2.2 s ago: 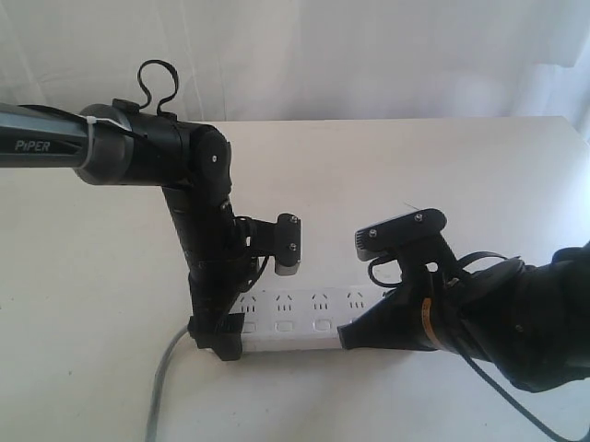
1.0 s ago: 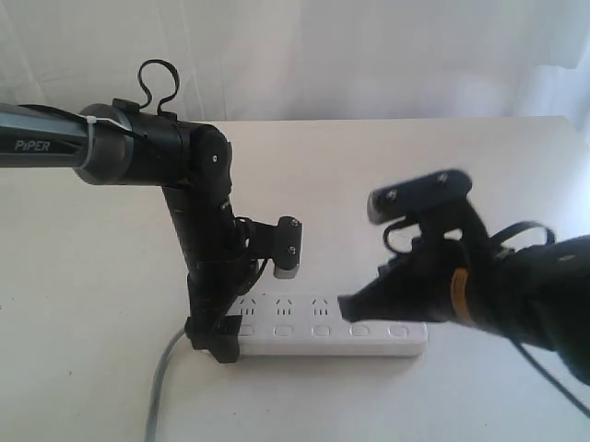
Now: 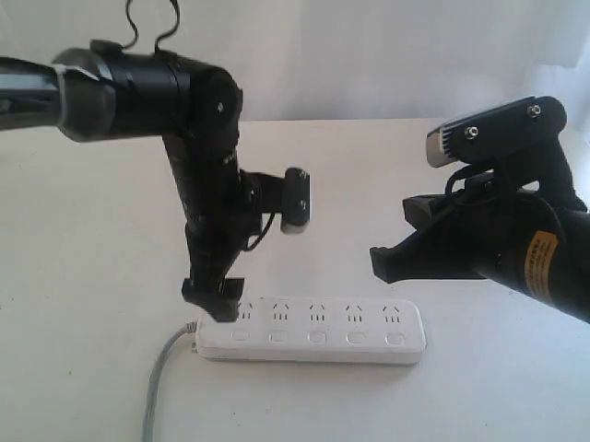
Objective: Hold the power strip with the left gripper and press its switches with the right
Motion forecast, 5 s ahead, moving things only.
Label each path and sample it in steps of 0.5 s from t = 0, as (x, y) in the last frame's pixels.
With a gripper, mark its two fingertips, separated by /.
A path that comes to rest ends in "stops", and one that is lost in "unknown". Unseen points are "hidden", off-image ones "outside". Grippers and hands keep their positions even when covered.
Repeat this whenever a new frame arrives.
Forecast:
robot's left gripper: (264, 173)/(270, 251) (210, 28)/(242, 128) outside outside outside outside (37, 74)/(41, 78) outside outside outside outside
robot's right gripper: (406, 206)/(406, 206) (426, 199)/(426, 199) (433, 191)/(433, 191) outside outside outside outside outside outside outside outside

